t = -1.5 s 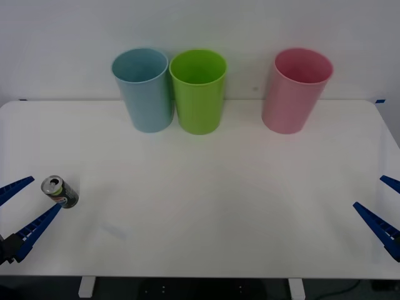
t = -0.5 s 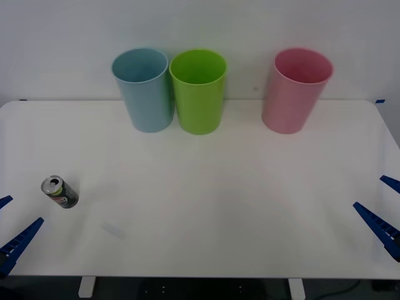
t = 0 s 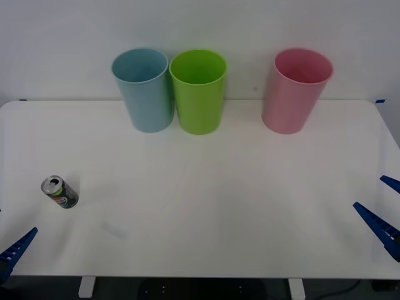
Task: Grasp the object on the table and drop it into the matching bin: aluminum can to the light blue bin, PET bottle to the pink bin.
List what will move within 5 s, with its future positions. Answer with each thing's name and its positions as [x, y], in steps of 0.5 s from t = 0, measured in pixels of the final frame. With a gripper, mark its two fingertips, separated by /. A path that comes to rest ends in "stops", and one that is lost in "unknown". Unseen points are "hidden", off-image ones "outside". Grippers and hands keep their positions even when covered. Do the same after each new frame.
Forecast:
black aluminum can: [60, 192] [60, 192] [60, 192] [60, 192] [60, 192] [60, 192] [61, 192] [61, 192] [61, 192] [50, 189] [26, 176]
robot's left gripper: [32, 228]/outside [34, 227]/outside [44, 217]/[11, 210] [55, 213]/[23, 206] [67, 204]/[36, 198] [83, 192]/[52, 187] [87, 187]/[57, 183] [81, 186]/[61, 183] [70, 186]/[68, 186] [60, 183]/[58, 182] [35, 168]/[33, 168]

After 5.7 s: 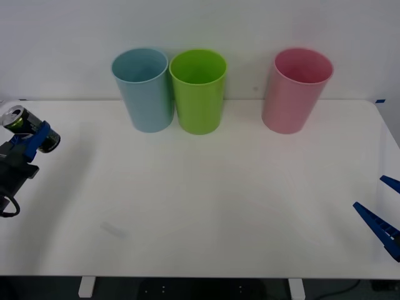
black aluminum can: [31, 129] [45, 88] [70, 57] [98, 41] [116, 33] [122, 28] [126, 28] hidden hidden hidden hidden
robot's left gripper: [41, 121]/[39, 121] [54, 80]/[52, 79] [79, 51]/[77, 51] [107, 36]/[105, 36] [124, 29]/[122, 29] [128, 25]/[126, 25] [137, 25]/[123, 24] [148, 25]/[116, 24] [141, 29]/[110, 29] [119, 47]/[90, 46] [92, 83]/[63, 75]

